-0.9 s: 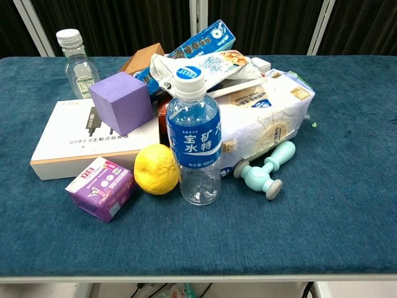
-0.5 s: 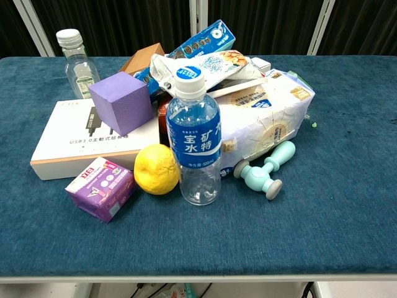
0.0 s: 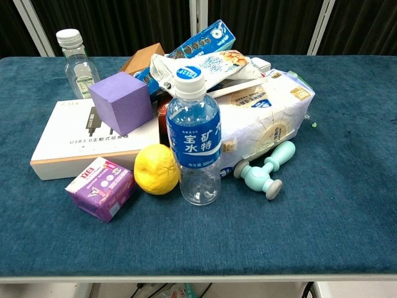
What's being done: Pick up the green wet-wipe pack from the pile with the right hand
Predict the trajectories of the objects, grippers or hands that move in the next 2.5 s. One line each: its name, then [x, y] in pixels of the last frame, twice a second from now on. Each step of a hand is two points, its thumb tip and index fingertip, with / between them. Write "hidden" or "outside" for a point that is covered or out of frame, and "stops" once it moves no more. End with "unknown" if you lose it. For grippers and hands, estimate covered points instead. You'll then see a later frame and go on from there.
green wet-wipe pack: [287, 92] [287, 92] hidden hidden [297, 88] [290, 59]
five-fingered robot hand: outside [305, 116]/[275, 74] [298, 113]/[271, 80] [293, 109]/[269, 86] [300, 108]/[278, 80] [298, 80]/[277, 44]

